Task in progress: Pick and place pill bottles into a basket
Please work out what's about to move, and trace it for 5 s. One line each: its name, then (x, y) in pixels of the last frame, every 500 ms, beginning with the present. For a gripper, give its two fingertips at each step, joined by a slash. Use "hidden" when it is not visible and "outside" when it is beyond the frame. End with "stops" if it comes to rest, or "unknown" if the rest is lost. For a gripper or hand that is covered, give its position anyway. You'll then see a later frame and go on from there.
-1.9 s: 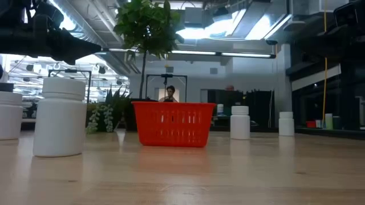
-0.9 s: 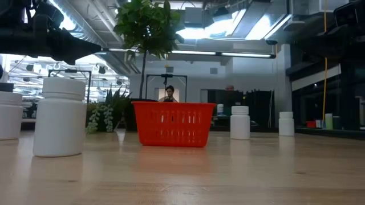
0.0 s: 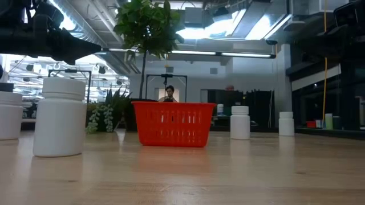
robot's left gripper: (100, 49)/(100, 49) (100, 49)/(100, 49) (100, 49)/(100, 49) (100, 49)/(100, 49) (100, 49)/(100, 49) (100, 49)/(100, 49) (100, 49)/(100, 49) (106, 45)/(106, 45) (119, 53)/(119, 53) stops
robot's right gripper: (298, 43)/(297, 43) (298, 43)/(297, 43) (298, 43)/(297, 43) (298, 43)/(297, 43) (298, 43)/(297, 43) (298, 44)/(297, 44) (285, 49)/(285, 50) (275, 48)/(275, 48) (263, 52)/(263, 52) (278, 65)/(278, 66) (275, 67)/(282, 70)

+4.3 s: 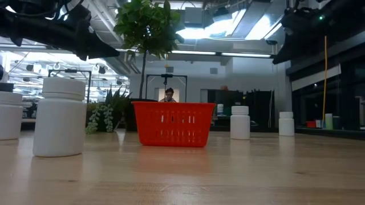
robot's right gripper: (274, 64)/(274, 64) (276, 67)/(279, 69) (276, 71)/(288, 75) (276, 88)/(290, 89) (279, 99)/(295, 99) (277, 111)/(294, 109) (275, 115)/(291, 114) (276, 116)/(292, 115) stops

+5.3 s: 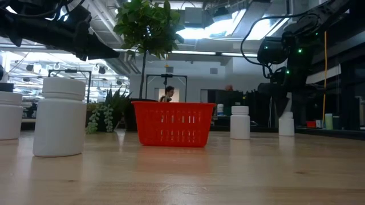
white pill bottle: (286, 124) (286, 124) (265, 110) (245, 97) (226, 82) (214, 61) (209, 49) (199, 63) (196, 92) (194, 108) (194, 115)
robot's right gripper: (279, 117)/(290, 117) (279, 117)/(288, 117) (265, 115)/(270, 115) (245, 92)/(249, 94) (228, 72)/(229, 76) (217, 45)/(216, 52) (217, 29)/(215, 37) (202, 47)/(200, 53) (194, 81)/(193, 83) (194, 93)/(192, 94) (192, 101)/(190, 101)

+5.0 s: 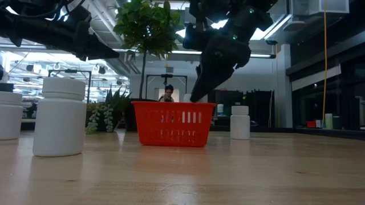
robot's left gripper: (119, 56)/(119, 56) (119, 56)/(119, 56) (119, 56)/(119, 56) (119, 56)/(119, 56) (119, 56)/(119, 56) (115, 69)/(115, 69) (115, 67)/(115, 67) (116, 64)/(118, 63) (111, 67)/(117, 64) (100, 68)/(110, 67) (83, 80)/(97, 82)
robot's right gripper: (192, 101)/(190, 101) (192, 107)/(191, 106) (194, 107)/(193, 107) (190, 97)/(189, 98) (174, 56)/(170, 60) (178, 48)/(177, 49) (195, 56)/(195, 56) (198, 60)/(197, 60) (202, 68)/(202, 68) stops

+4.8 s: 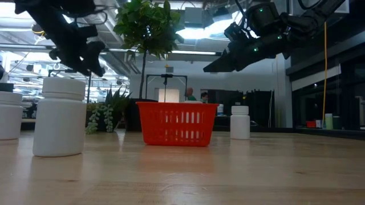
robot's left gripper: (89, 76)/(101, 77) (69, 89)/(85, 92) (70, 97)/(86, 99) (71, 103)/(87, 106) (67, 107)/(83, 110) (70, 107)/(85, 110) (69, 108)/(81, 110) (69, 107)/(81, 110) (68, 109)/(79, 113) stops
robot's right gripper: (203, 70)/(203, 70) (202, 65)/(202, 65) (201, 62)/(201, 62) stops

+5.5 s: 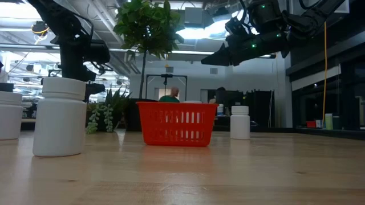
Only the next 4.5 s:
robot's left gripper: (70, 109)/(82, 111) (72, 109)/(80, 111) (72, 109)/(80, 111) (72, 109)/(83, 111) (72, 108)/(84, 110) (72, 109)/(83, 111) (74, 110)/(82, 111) (75, 108)/(83, 109) (85, 85)/(92, 84) (103, 69)/(108, 66)

